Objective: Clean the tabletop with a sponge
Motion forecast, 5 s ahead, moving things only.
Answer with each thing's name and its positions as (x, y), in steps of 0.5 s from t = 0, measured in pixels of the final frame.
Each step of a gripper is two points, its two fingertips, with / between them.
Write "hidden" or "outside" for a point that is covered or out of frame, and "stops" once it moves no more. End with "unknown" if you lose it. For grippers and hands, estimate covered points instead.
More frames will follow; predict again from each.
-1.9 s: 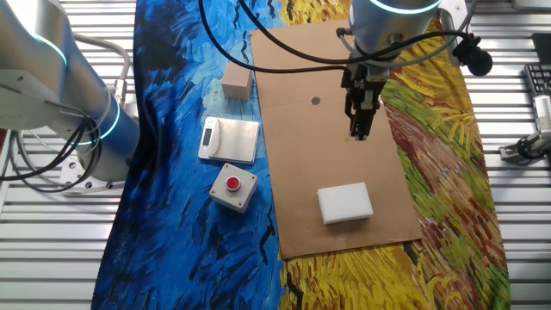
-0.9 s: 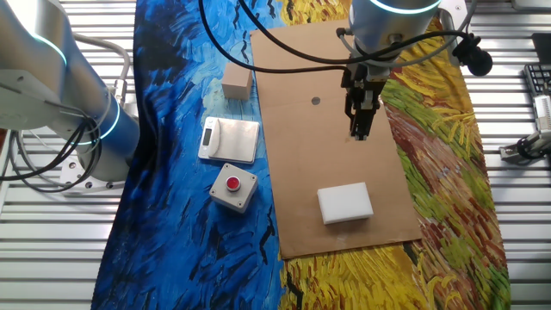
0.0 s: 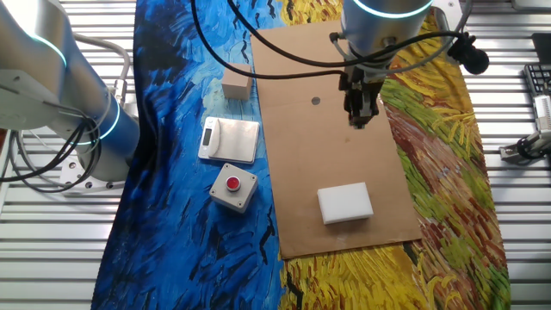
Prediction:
robot gripper: (357, 127)/(355, 112) (356, 117)/(356, 115) (356, 116)/(356, 113) (356, 116)/(356, 113) (359, 142)/(359, 139) (364, 186)/(364, 184) (372, 214)/(372, 211) (374, 212)/(374, 210) (362, 209)/(362, 207) (356, 210)/(356, 208) (356, 207)/(356, 205)

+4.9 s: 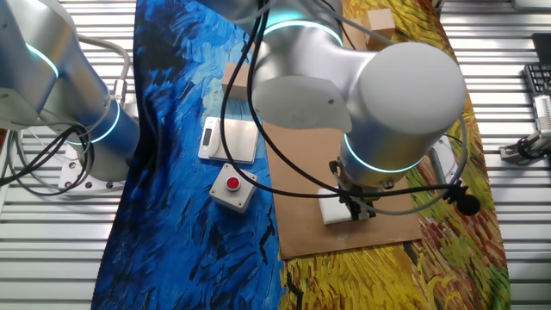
robot gripper: (356, 208)/(356, 205) (356, 207)/(356, 204) (356, 209)/(356, 203) (359, 220)/(356, 195) (360, 227)/(355, 188) stops

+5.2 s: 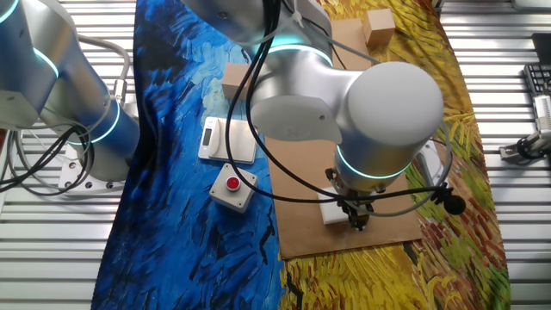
robot gripper: (359, 230)/(353, 189) (358, 231)/(352, 190) (358, 231)/(352, 190) (357, 226)/(352, 193) (354, 218)/(351, 197) stops

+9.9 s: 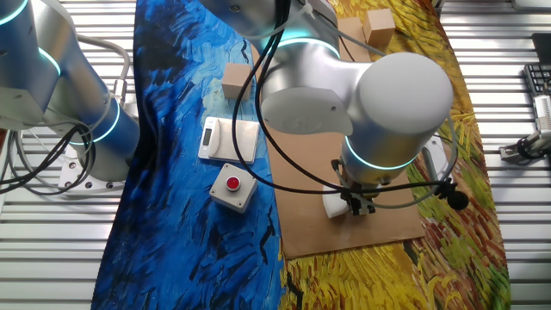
white sponge: (348, 197) (348, 196) (348, 194) (348, 193) (348, 191) (348, 189) (348, 188) (347, 186) (347, 185) stops
robot gripper: (356, 208)/(355, 193) (356, 206)/(354, 191) (356, 205)/(354, 190) (356, 203)/(354, 189) (356, 202)/(354, 187) (356, 200)/(354, 186) (355, 198)/(353, 184) (354, 196)/(352, 182) (354, 195)/(352, 180) stops

